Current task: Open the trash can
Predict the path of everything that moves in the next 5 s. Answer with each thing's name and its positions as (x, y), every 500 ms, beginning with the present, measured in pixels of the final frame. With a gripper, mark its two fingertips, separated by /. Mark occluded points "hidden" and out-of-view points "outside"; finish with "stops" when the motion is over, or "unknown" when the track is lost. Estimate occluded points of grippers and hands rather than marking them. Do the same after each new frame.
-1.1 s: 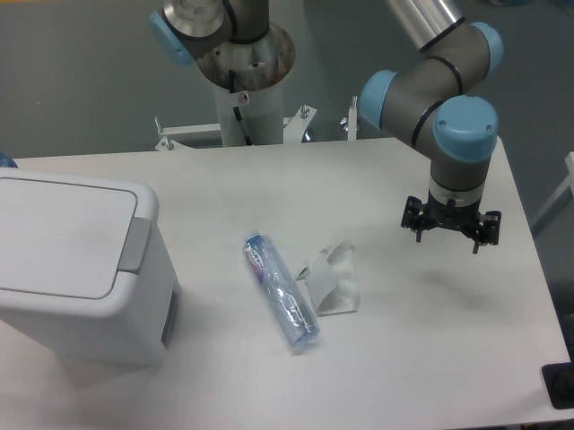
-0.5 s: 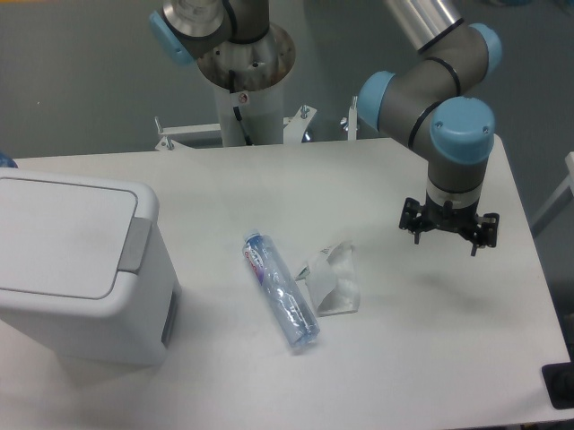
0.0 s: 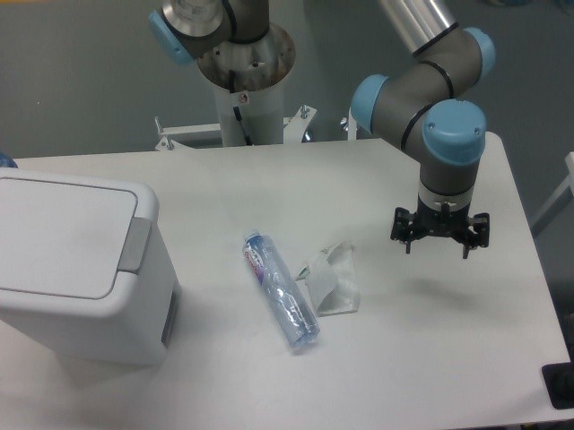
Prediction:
gripper: (465, 251)/(413, 246) (444, 265)/(392, 262) (396, 272)/(339, 274) (329, 280)/(266, 281) (257, 269)/(190, 259) (226, 257)/(159, 243) (217, 257)/(151, 243) (216, 264)/(150, 250) (213, 267)/(147, 253) stops

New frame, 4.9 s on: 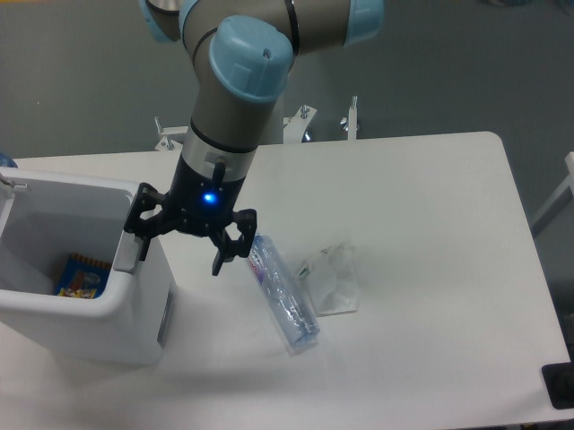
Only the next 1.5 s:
gripper: (213, 268)/(147, 254) (295, 276)/(227, 269) (437, 269)/(379, 270) (483, 257)/(427, 248)

